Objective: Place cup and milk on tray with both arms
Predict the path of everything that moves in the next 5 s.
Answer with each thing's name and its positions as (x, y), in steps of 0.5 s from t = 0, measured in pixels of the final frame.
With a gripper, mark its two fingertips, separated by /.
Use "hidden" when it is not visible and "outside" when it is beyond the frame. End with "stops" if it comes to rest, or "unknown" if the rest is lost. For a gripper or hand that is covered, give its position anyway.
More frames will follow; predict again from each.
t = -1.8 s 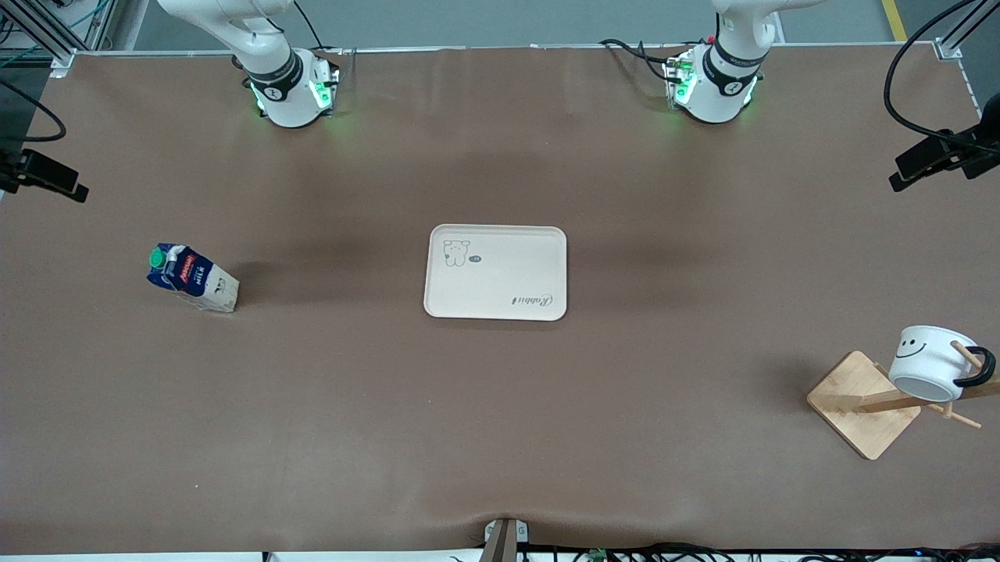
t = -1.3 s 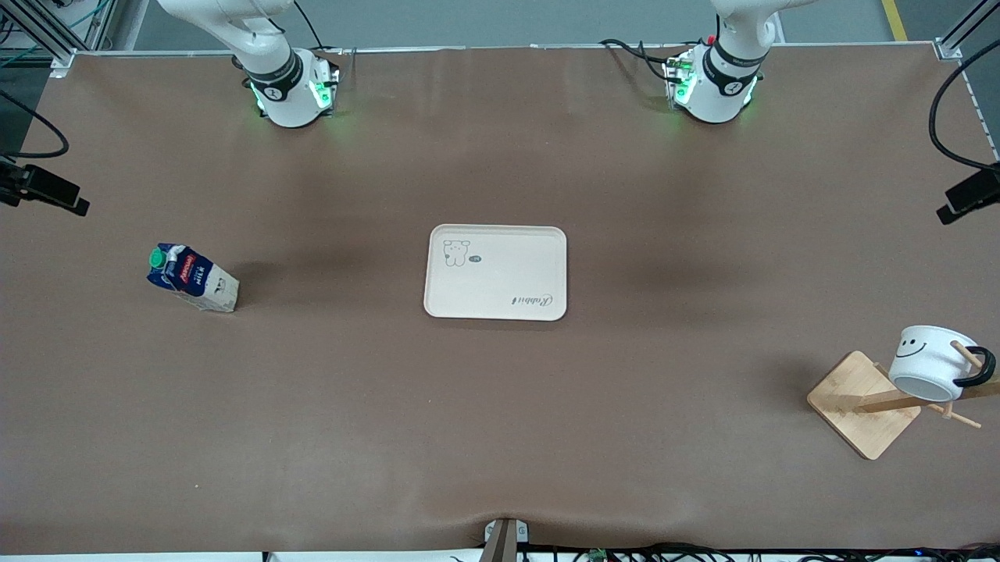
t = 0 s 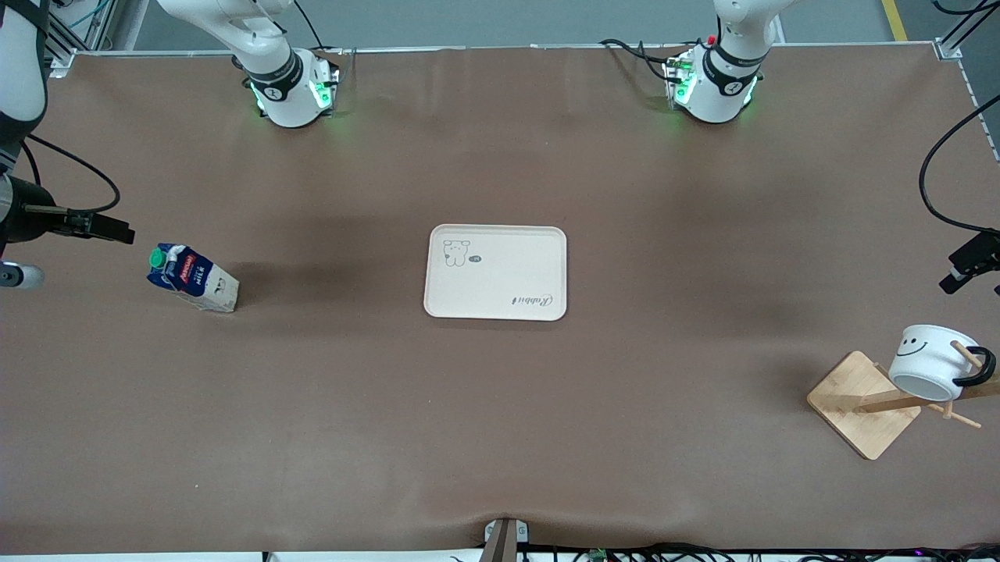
blue and white milk carton: (194, 278) (194, 278) (194, 278) (194, 278) (194, 278) (194, 278) (194, 278) (194, 278) (194, 277) (191, 263) (170, 273)
white smiley mug: (937, 364) (937, 367) (937, 370) (938, 373) (939, 371) (931, 363) (904, 342) (865, 325) (787, 311) (681, 286) (591, 265)
robot's left gripper: (948, 289)/(998, 294) (940, 317)/(987, 323) (925, 339)/(960, 343) (922, 348)/(939, 350) (920, 347)/(925, 348) (916, 341)/(919, 341) (891, 318)/(893, 318) (861, 306)/(864, 306) (778, 298)/(780, 296) (670, 282)/(672, 279) (575, 271)/(577, 267)
robot's right gripper: (72, 229)/(130, 237) (86, 241)/(140, 250) (92, 243)/(144, 253) (118, 258)/(165, 268) (127, 256)/(173, 264) (135, 261)/(180, 267) (139, 264)/(183, 269) (150, 266)/(178, 269) (152, 266)/(175, 268) (149, 253)/(171, 255) (125, 260)/(150, 262)

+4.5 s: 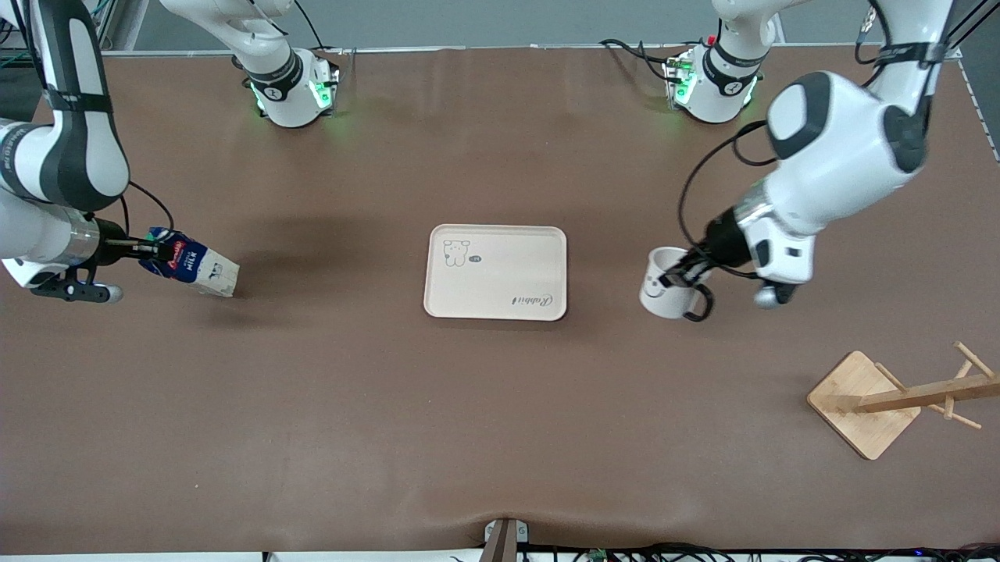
blue and white milk carton: (191, 262) (168, 273) (138, 276) (186, 265) (233, 254) (310, 241) (384, 240) (447, 248) stops
white smiley mug: (673, 284) (585, 264) (545, 242) stops
robot's left gripper: (663, 281)/(665, 278) (570, 269)/(572, 266) (531, 249)/(533, 246) (530, 255)/(532, 251) (532, 266)/(539, 253) (529, 297)/(547, 259) (609, 314)/(629, 268) (720, 290)/(751, 251) (828, 268)/(878, 237) (859, 252)/(920, 231) (893, 215)/(963, 203)
robot's right gripper: (148, 252)/(170, 255) (123, 260)/(147, 262) (89, 261)/(116, 263) (108, 255)/(138, 254) (174, 240)/(203, 236) (268, 224)/(295, 219) (358, 225)/(384, 222) (423, 224)/(447, 223) (436, 239)/(459, 237) (436, 240)/(461, 239) (432, 238)/(478, 235)

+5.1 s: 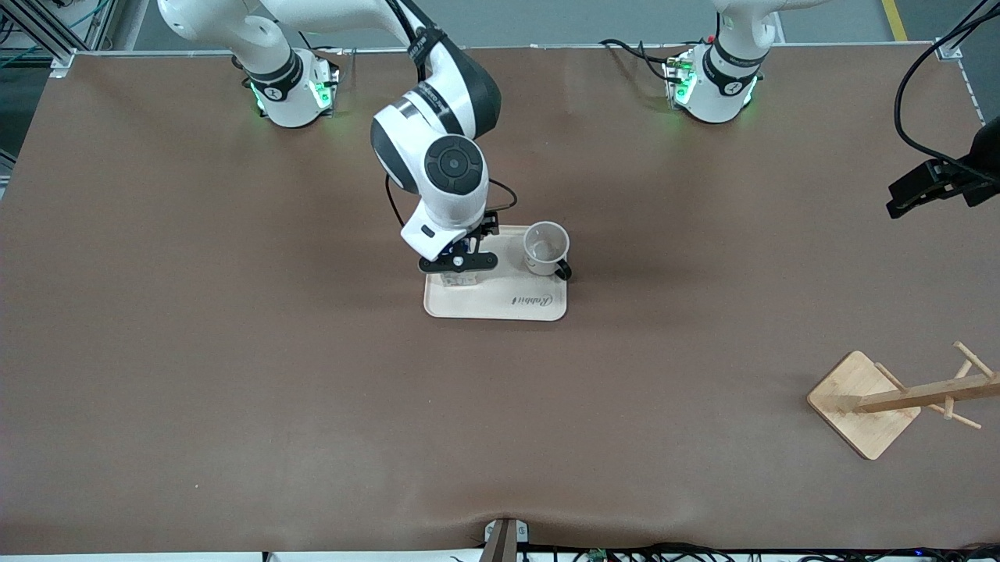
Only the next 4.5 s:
robot's left gripper: (892, 211)/(963, 200) (885, 186)/(955, 177) (868, 185)/(936, 178) (851, 182)/(919, 177) (843, 180)/(911, 176) stops
robot's right gripper: (432, 237)/(478, 234) (392, 233)/(444, 235) (300, 252)/(360, 262) (181, 217)/(246, 227) (161, 216)/(228, 227) (87, 223)/(156, 227) (63, 224)/(127, 223) stops

